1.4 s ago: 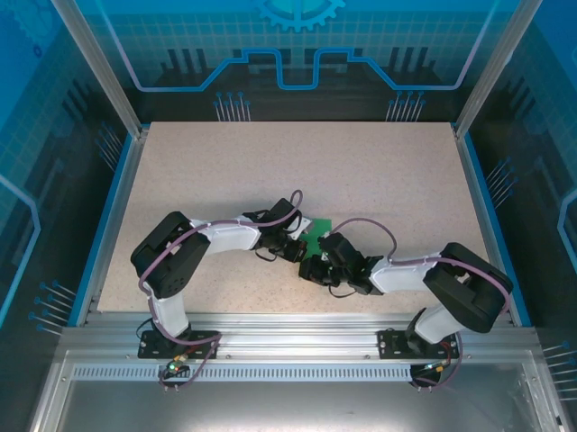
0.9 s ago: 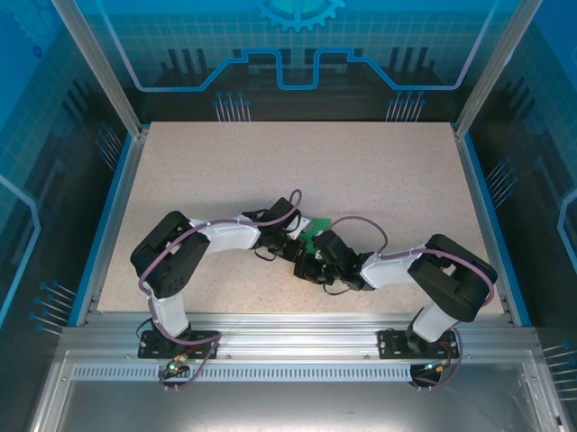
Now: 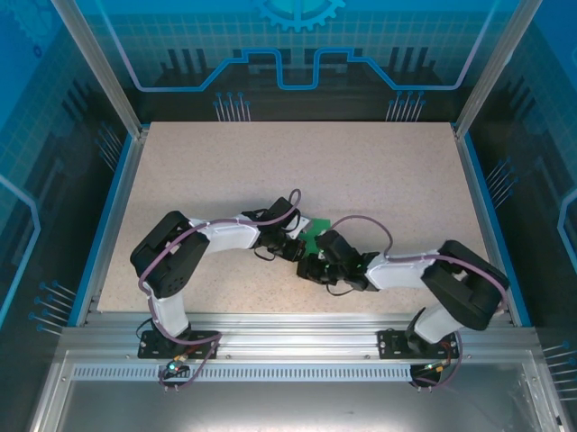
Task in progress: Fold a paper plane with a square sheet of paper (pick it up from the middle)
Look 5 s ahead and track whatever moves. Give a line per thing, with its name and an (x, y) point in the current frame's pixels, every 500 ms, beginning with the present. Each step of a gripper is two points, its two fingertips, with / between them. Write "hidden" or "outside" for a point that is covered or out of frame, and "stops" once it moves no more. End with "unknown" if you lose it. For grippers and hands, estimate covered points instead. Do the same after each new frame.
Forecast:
robot's left gripper: (300, 256)/(300, 256) (299, 256)/(300, 256) (299, 256)/(299, 256) (299, 256)/(299, 256) (298, 256)/(299, 256) (298, 256)/(299, 257) (294, 244)/(303, 247) (302, 248)/(306, 249) (304, 256)/(305, 256) (302, 253)/(303, 253) (298, 256)/(299, 256)
robot's right gripper: (298, 270)/(302, 271) (313, 255)/(317, 257) (311, 253)/(315, 255) (312, 249)/(316, 252) (316, 241)/(320, 244) (320, 243)/(324, 245) (326, 234)/(334, 238) (323, 241)/(332, 245) (318, 245)/(328, 250) (315, 247)/(324, 252) (316, 242)/(326, 248)

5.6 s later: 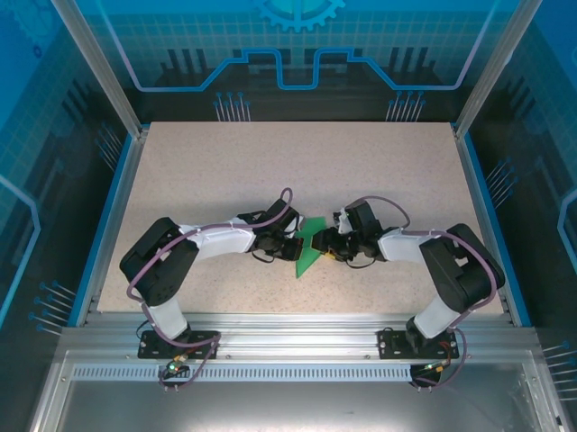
robot's left gripper: (297, 254)/(297, 254) (297, 254)/(297, 254) (287, 253)/(299, 255) (293, 270)/(307, 276) (294, 265)/(307, 271) (295, 265)/(301, 268) (297, 265)/(300, 266) (291, 268)/(293, 268) (290, 266)/(291, 266) stops
robot's right gripper: (311, 246)/(321, 251) (310, 249)/(317, 251) (311, 249)/(313, 250) (310, 247)/(313, 248) (310, 247)/(314, 249) (310, 248)/(314, 250) (310, 249)/(316, 251) (313, 236)/(324, 240) (310, 245)/(317, 247) (295, 248)/(299, 249) (293, 245)/(298, 246)

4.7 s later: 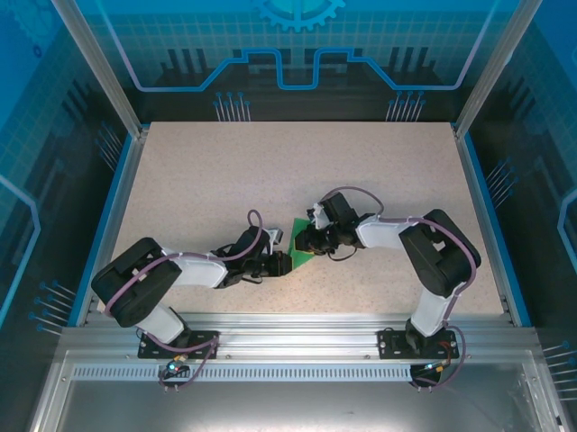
robot's left gripper: (288, 265)/(292, 265) (286, 266)/(294, 266) (285, 269)/(287, 269) (289, 266)/(289, 266) (290, 265)/(290, 264) (289, 264)/(290, 264) (282, 264)/(288, 263) (276, 255)/(280, 254) (293, 255)/(297, 254) (290, 263)/(294, 263) (286, 272)/(290, 271)

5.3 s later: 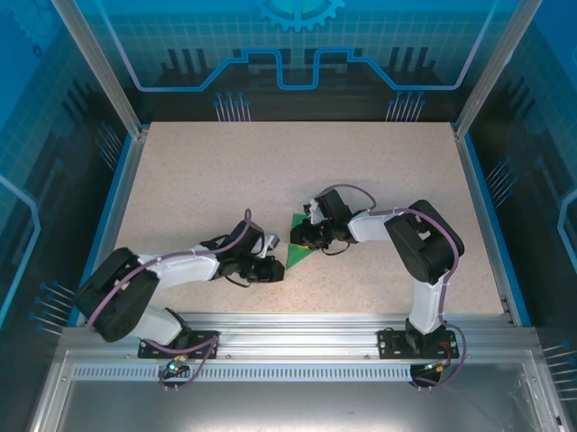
robot's left gripper: (279, 278)/(284, 277) (294, 258)/(299, 258) (294, 262)/(297, 262) stops
robot's right gripper: (290, 242)/(294, 244) (290, 242)/(294, 244) (290, 242)/(294, 244) (298, 231)/(304, 233) (290, 240)/(295, 241) (291, 238)/(296, 239) (297, 220)/(303, 222) (300, 212)/(306, 214) (311, 201)/(317, 203) (296, 220)/(299, 221) (294, 234)/(297, 235)

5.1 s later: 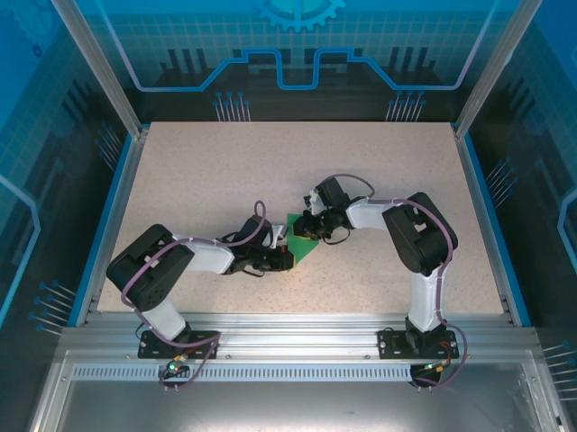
robot's left gripper: (293, 265)/(294, 265) (291, 269)/(292, 269) (286, 278)/(288, 278) (277, 269)/(281, 269) (295, 251)/(297, 251) (294, 258)/(295, 258) (293, 259)/(293, 259) (292, 260)/(293, 259) (292, 260)/(293, 260) (285, 262)/(291, 262) (286, 250)/(290, 249)
robot's right gripper: (294, 234)/(297, 235) (293, 236)/(296, 236) (293, 236)/(296, 237) (292, 236)/(295, 237) (292, 235)/(295, 236) (292, 235)/(296, 237) (293, 228)/(297, 229) (293, 235)/(297, 236) (309, 209)/(313, 211) (316, 207)/(324, 209) (309, 244)/(322, 247)

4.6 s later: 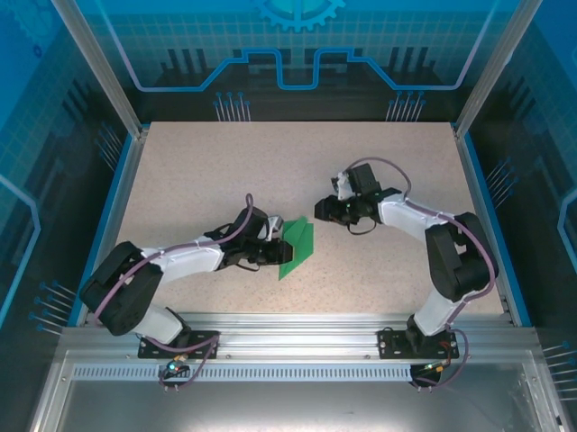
green folded paper: (295, 245) (295, 245) (295, 245) (295, 245) (294, 245) (293, 245) (296, 244) (311, 242) (326, 239) (320, 248) (299, 264)
robot's left gripper: (286, 257)/(292, 257) (285, 251)/(289, 250) (282, 256)/(284, 256) (281, 259)/(283, 259) (282, 259)/(284, 259) (282, 258)/(284, 258) (283, 257)/(285, 256) (280, 255)/(283, 255) (252, 237)/(260, 235) (218, 243)/(229, 238) (212, 249)/(224, 244)
robot's right gripper: (315, 215)/(324, 217) (308, 245)/(321, 248) (304, 248)/(316, 252) (302, 247)/(313, 252) (299, 245)/(309, 250) (297, 245)/(304, 249) (292, 244)/(297, 246) (291, 242)/(291, 242) (314, 215)/(316, 215) (306, 249)/(309, 246) (282, 268)/(297, 256)

